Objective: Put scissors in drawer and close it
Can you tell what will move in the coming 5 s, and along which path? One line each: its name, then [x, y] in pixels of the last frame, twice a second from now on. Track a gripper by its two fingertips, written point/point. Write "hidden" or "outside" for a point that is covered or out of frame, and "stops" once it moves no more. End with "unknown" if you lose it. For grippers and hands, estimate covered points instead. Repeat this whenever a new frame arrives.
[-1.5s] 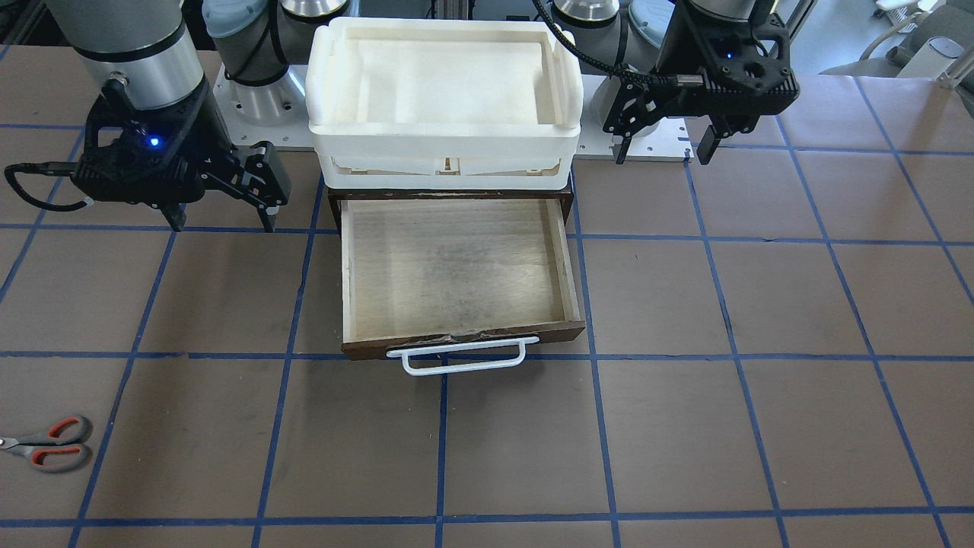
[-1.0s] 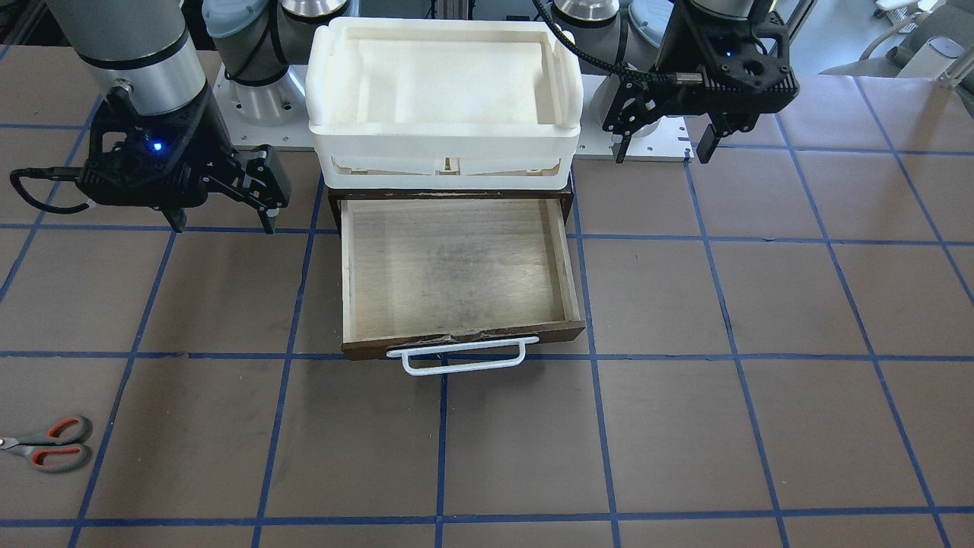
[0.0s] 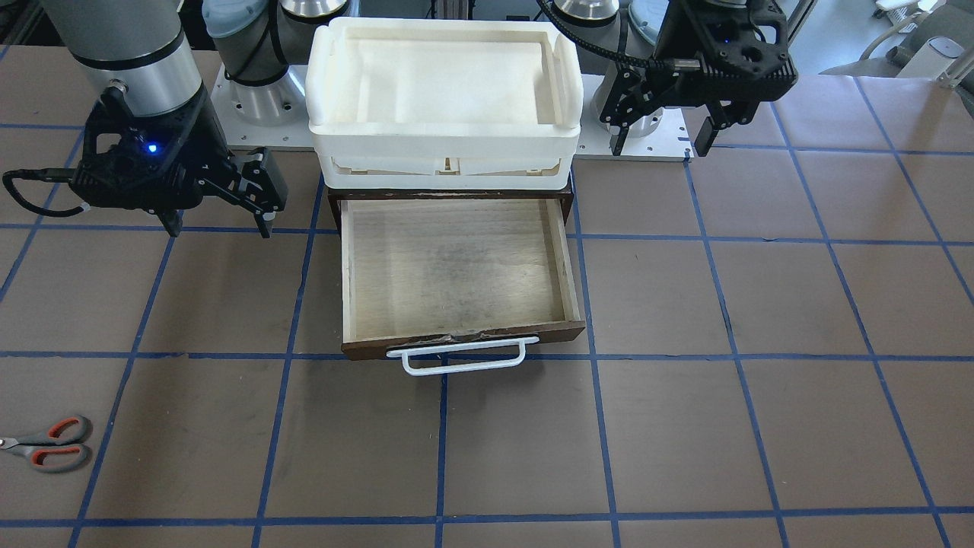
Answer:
robot's left gripper: [700, 143]/[620, 145] [709, 125]/[627, 126] [698, 154]/[618, 155] [692, 176]/[614, 177] [695, 195]/[616, 196] stops
robot's right gripper: [268, 228]/[187, 228] [264, 230]/[183, 231] [228, 240]/[145, 245] [202, 245]/[118, 255] [183, 249]/[99, 261] [137, 271]/[56, 291] [104, 306]/[32, 343] [79, 336]/[23, 390] [65, 348]/[19, 405] [61, 364]/[28, 423] [59, 379]/[34, 438]

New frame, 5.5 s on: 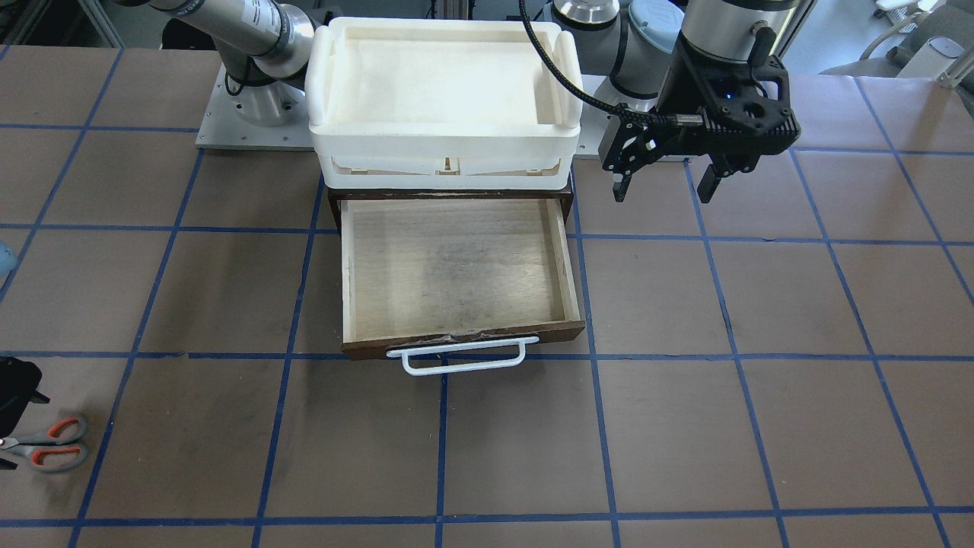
grey and orange scissors: [30, 444] [30, 445] [29, 446] [28, 442] [26, 435] [45, 407] [124, 369] [258, 323] [388, 279] [442, 267] [453, 269]
robot's right gripper: [65, 379]/[42, 437] [68, 379]/[46, 435] [67, 379]/[46, 433] [60, 393]/[48, 425] [51, 397]/[42, 419] [43, 387]/[33, 412] [129, 341]/[120, 368] [263, 296]/[255, 322] [383, 254]/[374, 278] [437, 243]/[432, 265] [457, 244]/[455, 266]

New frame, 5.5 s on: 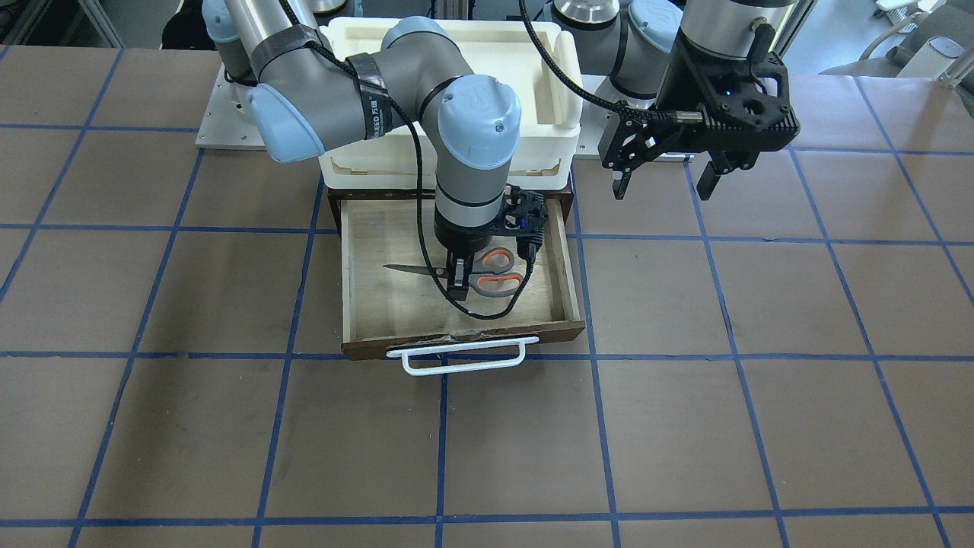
grey and orange scissors: [463, 272] [466, 284] stops
robot's left gripper: [700, 189]/[621, 191] [700, 188]/[621, 190] [701, 188]/[622, 190] [699, 192]/[620, 194] [686, 213]/[611, 214] [643, 252]/[571, 254] [569, 307]/[500, 309] [531, 354]/[464, 361] [514, 376]/[451, 384] [507, 381]/[447, 389] [499, 369]/[442, 375]
robot's right gripper: [460, 245]/[458, 266] [465, 244]/[461, 280] [436, 242]/[417, 297] [368, 254]/[311, 297] [290, 242]/[215, 262] [268, 231]/[191, 240] [264, 212]/[186, 219] stops

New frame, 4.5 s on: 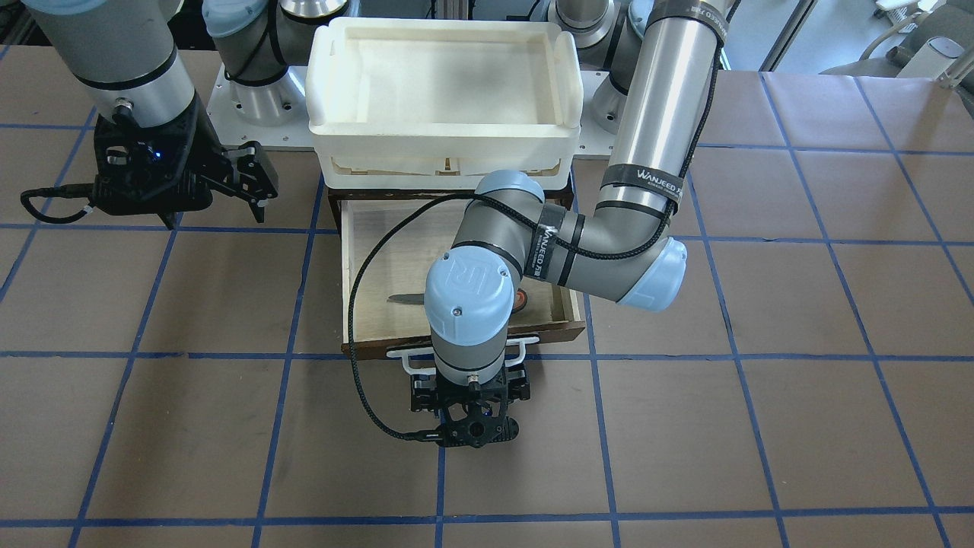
grey and orange scissors: [469, 295] [468, 291] [467, 287] [466, 283] [465, 282] [464, 281] [463, 270] [462, 257] [461, 243] [460, 231] [460, 221]
wooden drawer with white handle: [458, 279] [457, 274] [456, 269] [455, 265] [454, 264] [453, 263] [453, 251] [453, 239] [452, 225] [451, 213] [450, 201]
robot's left gripper: [506, 381]/[447, 388] [499, 369]/[442, 375] [498, 363]/[442, 369] [495, 357]/[438, 362] [490, 356]/[432, 360] [490, 347]/[432, 351] [492, 330]/[432, 335] [492, 314]/[433, 319] [490, 293]/[431, 297] [494, 274]/[437, 278] [493, 260]/[437, 263]

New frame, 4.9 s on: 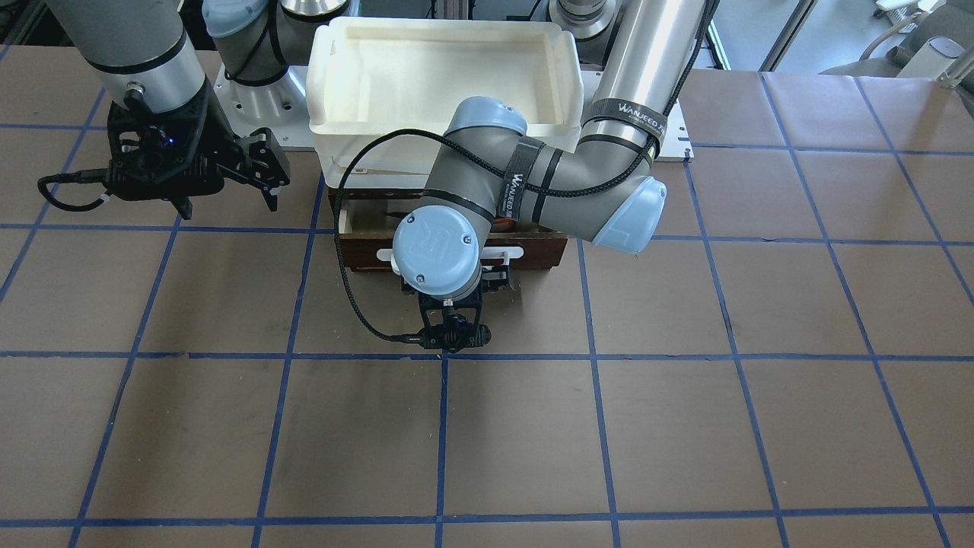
wooden drawer with white handle: [450, 202] [450, 192] [450, 181] stops
robot's left gripper: [494, 262]/[438, 265] [490, 246]/[434, 248] [496, 227]/[440, 229] [497, 232]/[440, 234] [520, 255]/[455, 256] [536, 248]/[465, 242] [545, 210]/[479, 204] [574, 236]/[504, 231] [635, 215]/[564, 212] [660, 169]/[588, 167] [659, 153]/[588, 149]

